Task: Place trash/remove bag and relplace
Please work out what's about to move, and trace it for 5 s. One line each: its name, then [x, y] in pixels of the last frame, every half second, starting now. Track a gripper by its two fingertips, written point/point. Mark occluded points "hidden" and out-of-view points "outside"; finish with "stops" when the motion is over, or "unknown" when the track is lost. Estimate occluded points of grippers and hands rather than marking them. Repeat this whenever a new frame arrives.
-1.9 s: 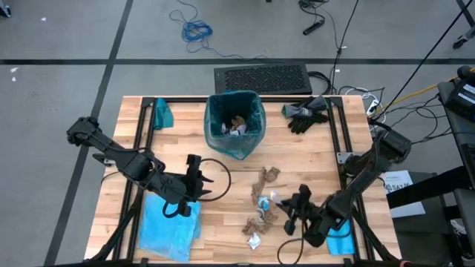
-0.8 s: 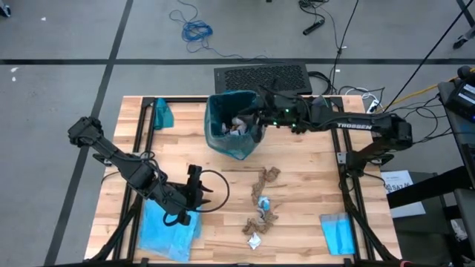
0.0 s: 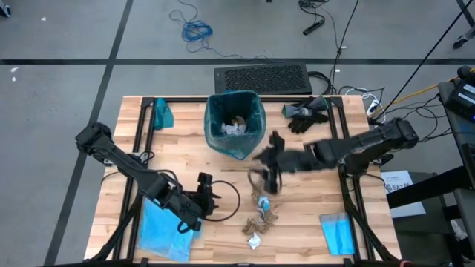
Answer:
crumpled brown paper: [259, 223] [259, 223] [259, 223] [255, 217] [251, 199] [246, 142] [237, 114] [235, 126] stops
robot's left gripper: [220, 199]/[219, 206] [224, 201]/[223, 209] [226, 199]/[224, 207] [225, 199]/[224, 207] [224, 199]/[222, 206] [223, 199]/[222, 207] [224, 199]/[222, 207] [220, 192]/[219, 200] [207, 185]/[206, 193] [196, 172]/[196, 180] [196, 165]/[196, 173]
robot's right gripper: [251, 169]/[253, 159] [267, 206]/[268, 198] [267, 221]/[268, 214] [265, 222]/[266, 218] [255, 191]/[255, 191] [254, 129]/[254, 129] [244, 104]/[245, 102] [247, 120]/[250, 112] [260, 153]/[262, 146] [272, 175]/[275, 169] [276, 172]/[279, 167]

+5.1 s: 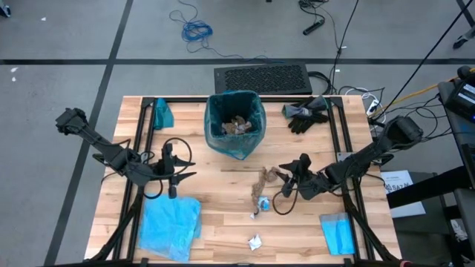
crumpled brown paper: [269, 174] [269, 174] [267, 174] [261, 174] [253, 167] [241, 131] [238, 117] [232, 124] stops
robot's left gripper: [196, 165]/[196, 173] [196, 165]/[196, 173] [196, 168]/[196, 176] [193, 172]/[194, 179] [197, 164]/[198, 172] [191, 147]/[192, 149] [193, 149]/[193, 149] [193, 151]/[193, 151] [197, 164]/[197, 164] [198, 184]/[198, 184] [199, 185]/[199, 185]
robot's right gripper: [275, 171]/[278, 166] [272, 173]/[276, 169] [270, 171]/[270, 171] [267, 171]/[267, 171] [258, 166]/[258, 166] [248, 127]/[248, 127] [246, 113]/[247, 112] [245, 110]/[249, 104] [243, 151]/[244, 145] [253, 183]/[255, 176] [256, 194]/[258, 188]

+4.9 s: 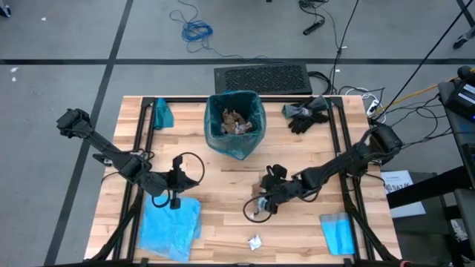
twisted brown paper: [258, 190] [256, 189] [250, 155] [245, 121] [239, 123] [235, 125] stops
blue and white wrapper: [263, 203] hidden hidden [263, 203] [263, 203] [263, 203] [263, 203] [263, 203] [261, 203] [249, 186] [237, 140]
robot's left gripper: [199, 185]/[199, 185] [199, 185]/[199, 185] [199, 185]/[199, 185] [200, 184]/[200, 184] [200, 183]/[200, 183] [200, 158]/[200, 158] [201, 159]/[201, 159] [203, 165]/[203, 165] [205, 180]/[205, 180] [205, 181]/[205, 181] [205, 186]/[205, 186]
robot's right gripper: [258, 193]/[260, 187] [253, 190]/[254, 188] [245, 167]/[245, 166] [244, 123]/[244, 123] [239, 124]/[242, 118] [239, 124]/[242, 117] [238, 128]/[241, 120] [258, 193]/[259, 184] [263, 207]/[264, 199] [254, 198]/[254, 198] [238, 138]/[238, 138]

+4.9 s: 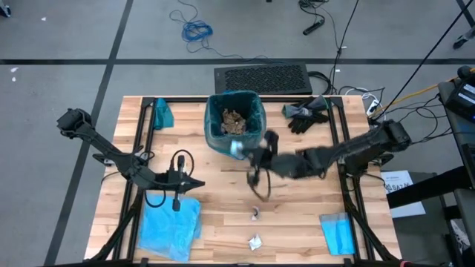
blue and white wrapper: [237, 148] [237, 110] hidden [243, 128] stops
small grey and white wrapper: [255, 213] [255, 213] [255, 213] [255, 213] [255, 213] [255, 213] [255, 213] [243, 203] [226, 190] stops
robot's right gripper: [240, 150]/[240, 150] [240, 111]/[240, 111] [235, 117]/[241, 108] [236, 165]/[237, 156] [247, 204]/[247, 196] [254, 214]/[256, 207] [257, 213]/[260, 207] [256, 208]/[259, 205] [248, 203]/[249, 201] [237, 195]/[239, 190] [231, 197]/[232, 188]

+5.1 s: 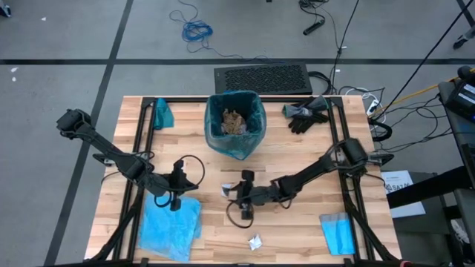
small grey and white wrapper: [226, 190] [226, 187] [221, 186] [217, 169] [218, 132] [223, 131] stops
crumpled white wrapper: [255, 243] [255, 243] [255, 243] [255, 243] [255, 243] [255, 243] [255, 243] [255, 243] [255, 243] [254, 243] [245, 230]
robot's left gripper: [198, 189]/[198, 189] [198, 189]/[198, 189] [198, 189]/[198, 189] [198, 189]/[198, 189] [198, 188]/[198, 188] [189, 146]/[189, 146] [193, 151]/[193, 151] [197, 158]/[197, 158] [201, 198]/[201, 198] stops
robot's right gripper: [228, 198]/[229, 190] [225, 196]/[226, 188] [225, 190]/[225, 190] [220, 178]/[220, 178] [224, 128]/[224, 128] [225, 119]/[227, 116] [221, 135]/[224, 129] [248, 202]/[249, 196] [254, 236]/[254, 229] [254, 239]/[253, 233] [250, 231]/[250, 231]

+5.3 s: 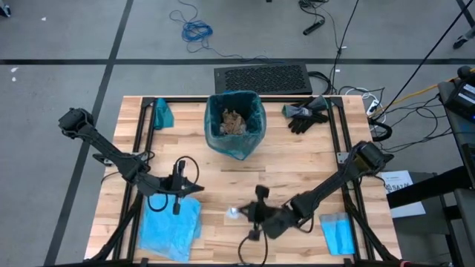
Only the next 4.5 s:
crumpled white wrapper: [233, 213] [230, 140] [232, 130] stops
robot's left gripper: [204, 191]/[204, 191] [204, 191]/[204, 191] [204, 190]/[204, 190] [206, 185]/[206, 185] [205, 166]/[205, 166] [204, 150]/[204, 150] [204, 122]/[204, 122] [200, 108]/[200, 108] [197, 100]/[197, 100] [201, 107]/[201, 107]
robot's right gripper: [237, 209]/[237, 208] [236, 138]/[236, 138] [234, 116]/[235, 113] [232, 120]/[235, 113] [239, 139]/[240, 132] [266, 140]/[267, 134] [273, 114]/[275, 109] [275, 106]/[275, 106] stops

